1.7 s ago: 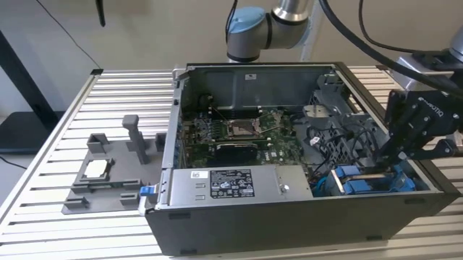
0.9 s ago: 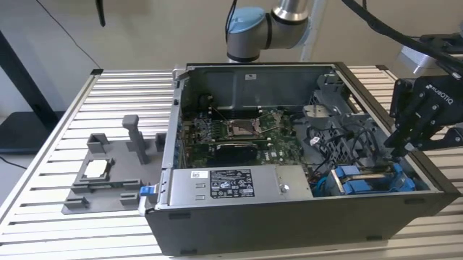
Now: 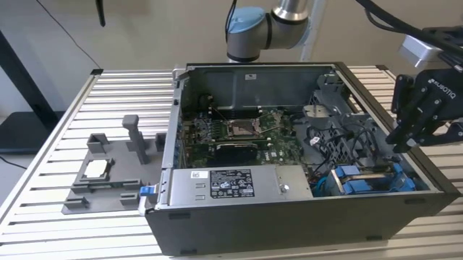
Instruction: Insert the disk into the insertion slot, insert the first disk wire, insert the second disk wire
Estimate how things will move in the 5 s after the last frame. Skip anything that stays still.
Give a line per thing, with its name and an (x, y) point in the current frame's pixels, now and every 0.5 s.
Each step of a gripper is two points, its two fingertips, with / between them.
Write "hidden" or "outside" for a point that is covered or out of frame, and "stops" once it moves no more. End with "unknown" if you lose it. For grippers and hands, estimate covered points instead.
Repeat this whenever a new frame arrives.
gripper: (391, 143)/(398, 151) (388, 140)/(394, 148) (384, 136)/(390, 144) (380, 132)/(386, 140) (376, 128)/(381, 136) (374, 127)/(379, 134) (370, 126)/(375, 133) (367, 125)/(372, 133) (363, 125)/(368, 133) (357, 126)/(362, 133) (351, 126)/(356, 133)

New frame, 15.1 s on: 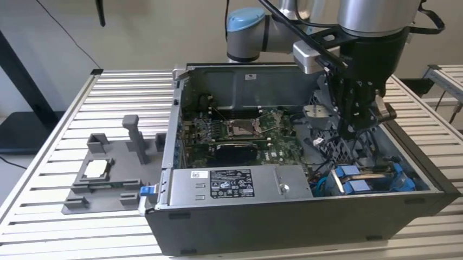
gripper: (344, 134)/(346, 136) (342, 133)/(346, 139) (341, 133)/(345, 138) (341, 134)/(346, 139) (341, 134)/(346, 139) (342, 135)/(345, 138) (342, 136)/(344, 138) (343, 136)/(345, 138) (345, 137)/(347, 139) (347, 140)/(349, 142) (350, 143)/(352, 145)

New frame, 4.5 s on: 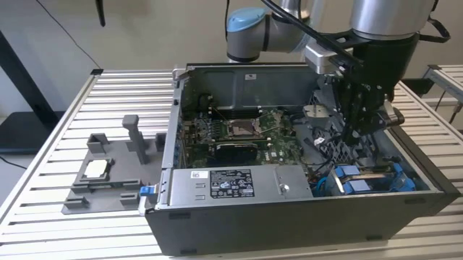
black disk wire with connector: (336, 138) (338, 138) (340, 138) (342, 137) (344, 137) stops
gripper: (347, 140)/(349, 142) (350, 143)/(352, 145) (353, 145)/(355, 148) (356, 148)/(358, 151) (360, 151)/(362, 154) (361, 153)/(363, 156) (358, 148)/(360, 150) (359, 149)/(361, 152) (360, 150)/(362, 152) stops

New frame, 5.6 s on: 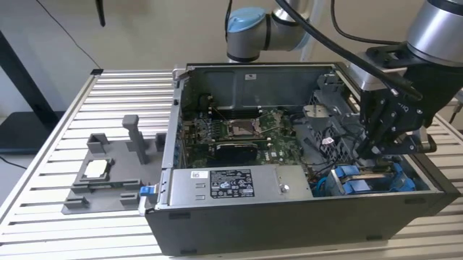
gripper: (363, 153)/(365, 156) (363, 154)/(365, 157) (364, 155)/(365, 158) (364, 157)/(366, 160) (366, 158)/(367, 161) (366, 159)/(368, 162) stops

